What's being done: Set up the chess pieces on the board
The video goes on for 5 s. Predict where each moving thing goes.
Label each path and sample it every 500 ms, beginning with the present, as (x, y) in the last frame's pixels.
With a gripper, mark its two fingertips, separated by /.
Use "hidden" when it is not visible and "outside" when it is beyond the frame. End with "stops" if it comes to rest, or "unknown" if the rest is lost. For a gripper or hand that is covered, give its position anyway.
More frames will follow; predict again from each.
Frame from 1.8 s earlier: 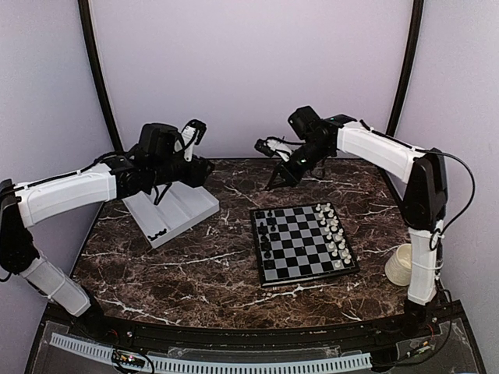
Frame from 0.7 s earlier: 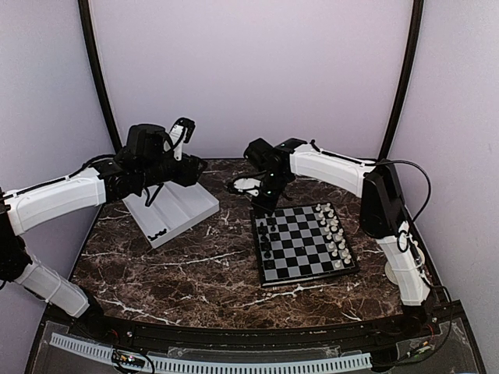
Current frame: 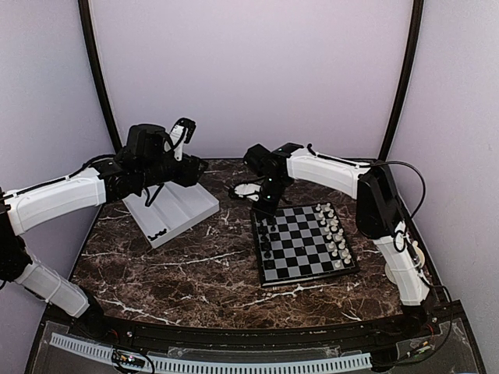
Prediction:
black chess pawn: (162, 232) (162, 232) (162, 232) (162, 232) (162, 232) (162, 232) (159, 233) (156, 233) (152, 222) (140, 210) (137, 206)
left gripper: (207, 163)/(204, 168) (208, 164)/(205, 168) (209, 164)/(206, 169) (207, 166)/(204, 171) (183, 186)/(186, 189) (148, 218)/(161, 218) (149, 226)/(159, 226) (151, 232)/(158, 232) (149, 222)/(155, 222) (132, 202)/(144, 201) (129, 196)/(141, 194)
right gripper: (258, 213)/(263, 215) (258, 214)/(263, 216) (258, 214)/(263, 216) (257, 214)/(265, 216) (265, 203)/(273, 206) (281, 190)/(287, 193) (282, 194)/(288, 196) (284, 196)/(289, 199) (283, 199)/(288, 202) (282, 200)/(288, 203) (284, 203)/(290, 206)

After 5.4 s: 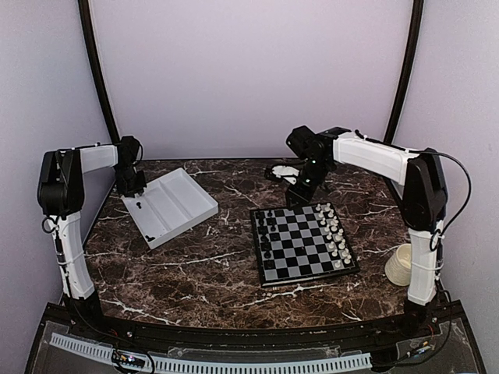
black chess pawn: (139, 205) (137, 207) (135, 210) (134, 214) (138, 219) (141, 225) (142, 228) (141, 227) (140, 227) (142, 217) (170, 207)
left gripper: (132, 196)/(143, 195) (132, 203)/(143, 201) (130, 205)/(139, 204) (130, 210)/(139, 210) (136, 220)/(144, 220) (138, 227)/(147, 228) (138, 230)/(146, 231) (138, 229)/(145, 230) (137, 228)/(143, 229) (138, 218)/(144, 219) (167, 208)/(172, 207)
right gripper: (287, 206)/(293, 209) (287, 207)/(293, 210) (286, 208)/(292, 210) (285, 208)/(291, 211) (285, 209)/(291, 212) (284, 209)/(290, 212) (284, 210)/(290, 212) (284, 210)/(290, 213) (283, 211)/(290, 213) (283, 211)/(289, 213) (269, 206)/(275, 210)

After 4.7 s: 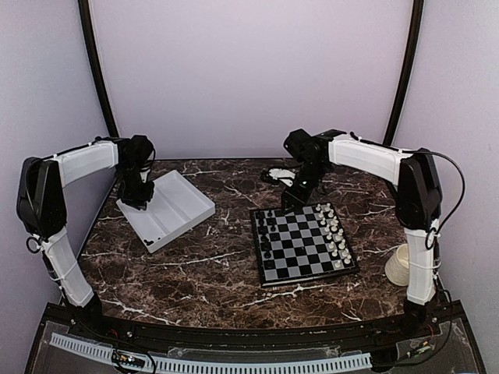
black chess pawn: (143, 208) (196, 206) (223, 208) (235, 210) (231, 226) (223, 235) (224, 235) (224, 235) (224, 235) (242, 231) (257, 237)
left gripper: (140, 209)/(145, 209) (194, 207)/(198, 205) (221, 211)/(225, 208) (233, 212)/(236, 209) (233, 215)/(237, 210) (221, 228)/(227, 225) (218, 233)/(225, 231) (222, 236)/(227, 234) (222, 236)/(227, 235) (240, 233)/(245, 231) (255, 238)/(260, 236)
right gripper: (282, 210)/(288, 213) (258, 202)/(261, 206) (244, 201)/(246, 207) (238, 201)/(239, 207) (238, 202)/(240, 208) (249, 191)/(251, 197) (269, 179)/(272, 183) (282, 181)/(286, 185) (282, 182)/(287, 185) (293, 180)/(298, 183) (316, 189)/(320, 192)

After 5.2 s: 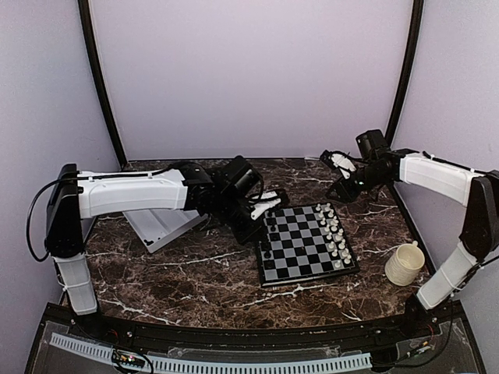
black chess pawn: (262, 241) (277, 239) (277, 243) stops
left gripper: (260, 242)/(264, 239) (274, 240)/(279, 238) (275, 243)/(280, 241) (274, 243)/(280, 240) (273, 240)/(279, 237) (271, 237)/(279, 234) (217, 232)/(226, 230) (152, 233)/(161, 233) (146, 238)/(156, 238) (147, 241)/(156, 239) (148, 242)/(155, 239)
right gripper: (326, 194)/(331, 198) (324, 191)/(329, 195) (324, 191)/(328, 195) (324, 191)/(328, 195) (324, 191)/(328, 195) (324, 192)/(328, 196) (318, 186)/(322, 190) (311, 180)/(315, 184) (309, 180)/(314, 184) stops

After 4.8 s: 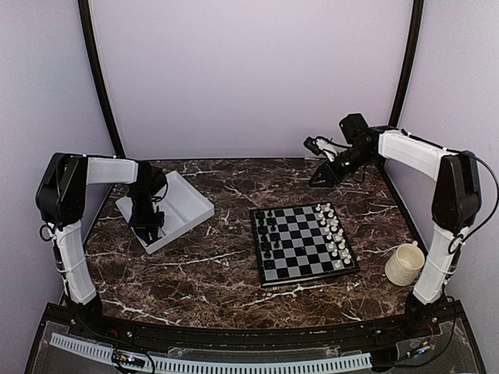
black chess rook: (150, 242) (151, 238) (155, 209) (180, 193) (206, 177) (229, 162) (230, 163) hidden hidden hidden (272, 273)
left gripper: (148, 243)/(155, 240) (149, 239)/(154, 238) (152, 209)/(157, 208) (178, 192)/(182, 192) (205, 175)/(207, 177) (229, 160)/(229, 164) (229, 158)/(228, 167) (211, 157)/(209, 168) (177, 155)/(177, 166) (169, 155)/(169, 166) (170, 153)/(170, 164)
right gripper: (308, 183)/(313, 186) (308, 183)/(313, 186) (302, 172)/(306, 176) (277, 168)/(280, 173) (252, 164)/(254, 171) (228, 160)/(230, 168) (228, 162)/(230, 166) (242, 193)/(244, 196) (266, 248)/(270, 249) (271, 274)/(276, 274) (270, 274)/(275, 274)

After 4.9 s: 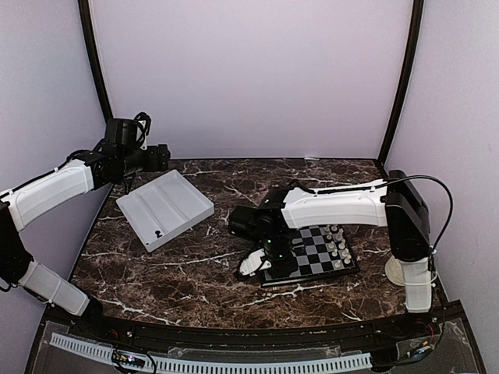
left gripper: (170, 153)/(169, 164) (172, 154)/(171, 164) (172, 155)/(172, 164) (162, 183)/(165, 176) (150, 218)/(160, 213) (148, 234)/(159, 230) (152, 234)/(160, 231) (151, 235)/(160, 232) (151, 237)/(158, 234) stops
right gripper: (270, 274)/(274, 274) (269, 274)/(275, 274) (267, 274)/(276, 274) (291, 267)/(299, 269) (299, 239)/(307, 241) (301, 226)/(309, 229) (299, 227)/(307, 229) (297, 229)/(305, 231) stops

